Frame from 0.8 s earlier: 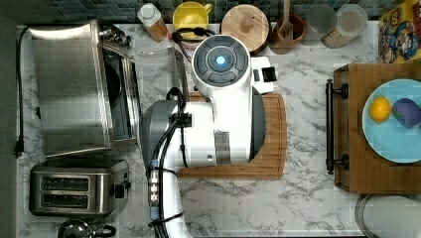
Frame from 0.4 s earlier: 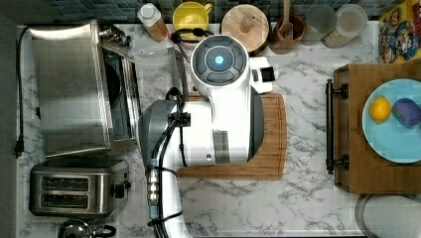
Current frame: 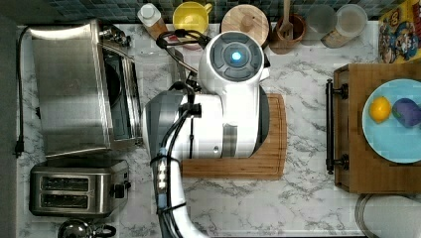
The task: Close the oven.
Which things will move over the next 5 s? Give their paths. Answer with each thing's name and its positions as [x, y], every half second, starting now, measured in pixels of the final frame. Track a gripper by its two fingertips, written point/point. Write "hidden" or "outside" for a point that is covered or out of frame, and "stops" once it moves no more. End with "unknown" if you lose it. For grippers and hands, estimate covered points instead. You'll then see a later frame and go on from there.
gripper: [215, 93]/[209, 90] [213, 83]/[208, 82] [211, 88]/[206, 88] [206, 82]/[201, 82] [202, 73]/[197, 74] [203, 86]/[198, 86] [197, 88]/[193, 89] [192, 95]/[187, 95] [190, 96]/[185, 96] [190, 95]/[186, 94] [191, 92]/[186, 91]

